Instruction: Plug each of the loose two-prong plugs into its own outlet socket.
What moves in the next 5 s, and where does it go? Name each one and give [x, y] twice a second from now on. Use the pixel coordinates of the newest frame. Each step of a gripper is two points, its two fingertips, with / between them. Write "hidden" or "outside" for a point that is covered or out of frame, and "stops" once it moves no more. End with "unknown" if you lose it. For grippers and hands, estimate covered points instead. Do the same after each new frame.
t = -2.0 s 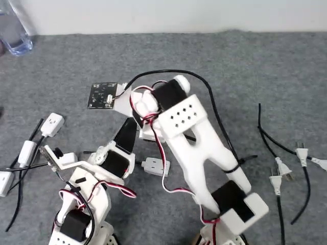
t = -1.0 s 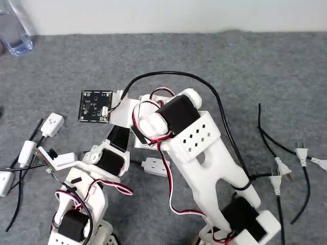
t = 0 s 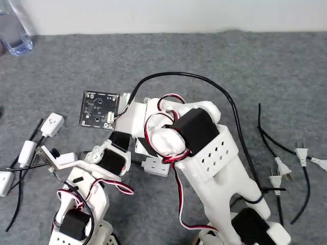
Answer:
white two-prong plug with black cord: hidden hidden hidden hidden hidden hidden [107, 138] [107, 138] [106, 138] [101, 136] [100, 134]
left gripper: [124, 118]/[128, 119] [123, 118]/[127, 119] [124, 119]/[128, 120] [128, 121]/[132, 123] [124, 131]/[128, 133] [77, 144]/[81, 145] [30, 157]/[34, 157] [10, 176]/[14, 175] [8, 190]/[12, 188] stops
right gripper: [137, 140]/[139, 132] [134, 141]/[137, 133] [134, 142]/[137, 133] [133, 147]/[137, 133] [131, 150]/[135, 133] [128, 146]/[132, 130] [126, 142]/[129, 126] [121, 142]/[124, 128] [111, 143]/[115, 131] [101, 140]/[107, 133] [105, 140]/[109, 135]

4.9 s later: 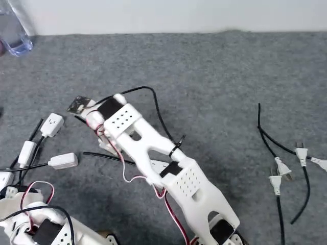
white two-prong plug with black cord: [100, 134] [103, 134] [118, 95] [165, 93] [206, 101] [225, 137] [224, 139] [220, 141] stops
right gripper: [103, 139]/[107, 135] [111, 140]/[114, 136] [129, 105]/[133, 101] [168, 107]/[173, 105] [202, 120]/[208, 120] [216, 153]/[222, 156] [214, 154]/[224, 157] [210, 152]/[227, 156] [217, 159]/[234, 155] [235, 171]/[245, 155] [244, 169]/[249, 152]

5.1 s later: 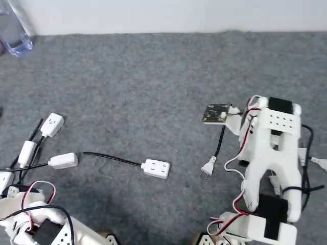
white two-prong plug with black cord: [218, 142] [218, 142] [218, 142] [219, 144] [219, 146] [221, 147] [227, 153] [226, 150] [224, 148] [227, 150] [228, 151]
right gripper: [243, 164]/[246, 149] [240, 156]/[241, 140] [225, 154]/[224, 136] [226, 159]/[220, 142] [233, 169]/[224, 152] [227, 177]/[219, 162] [218, 173]/[220, 164] [212, 171]/[214, 162] [208, 168]/[208, 156] [215, 176]/[211, 161] [220, 182]/[215, 168]

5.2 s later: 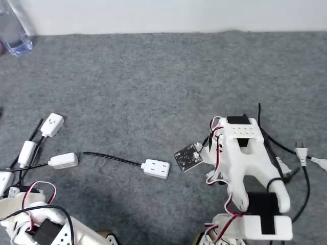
white two-prong plug with black cord: [227, 151] [230, 153] [232, 155] [234, 158] [236, 160] stops
left gripper: [7, 190]/[11, 188] [7, 190]/[11, 188] [7, 190]/[11, 188] [7, 190]/[11, 188] [7, 190]/[11, 188] [7, 190]/[11, 188] [11, 189]/[15, 187] [11, 189]/[15, 187] [14, 189]/[18, 187] [20, 190]/[24, 188] [25, 193]/[29, 191]
right gripper: [221, 183]/[216, 170] [224, 184]/[218, 171] [226, 186]/[220, 173] [226, 186]/[221, 174] [225, 185]/[221, 175] [226, 187]/[221, 175] [221, 179]/[217, 165] [229, 180]/[224, 164] [241, 183]/[234, 166] [239, 185]/[229, 169] [233, 186]/[224, 171]

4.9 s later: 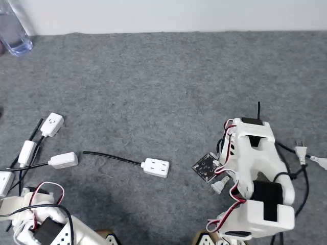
right gripper: [234, 186]/[224, 170] [230, 187]/[221, 171] [230, 187]/[220, 171] [227, 187]/[218, 173] [234, 207]/[226, 187] [233, 210]/[225, 190] [238, 210]/[232, 188] [234, 207]/[228, 188] [227, 202]/[221, 183] [219, 192]/[216, 173] [213, 179]/[213, 164]

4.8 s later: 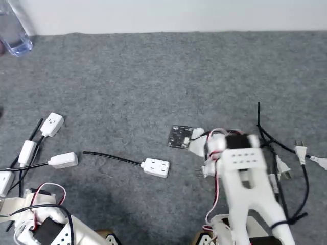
white two-prong plug with black cord: [235, 158] [236, 159] [236, 159] [236, 159] [235, 159] [235, 159] [235, 161] [235, 168] [226, 173] [221, 177] hidden
left gripper: [27, 194]/[31, 192] [27, 194]/[31, 192] [27, 194]/[31, 192] [27, 194]/[31, 192] [27, 194]/[31, 192] [27, 194]/[31, 192] [27, 194]/[31, 192] [27, 194]/[31, 192] [49, 153]/[53, 152] [113, 129]/[117, 130] [152, 139]/[156, 141]
right gripper: [213, 177]/[213, 163] [214, 182]/[212, 165] [216, 185]/[212, 166] [215, 186]/[211, 167] [215, 185]/[211, 168] [213, 181]/[210, 167] [209, 177]/[208, 167] [204, 174]/[204, 166] [189, 173]/[191, 166] [183, 165]/[186, 159] [183, 156]/[188, 151]

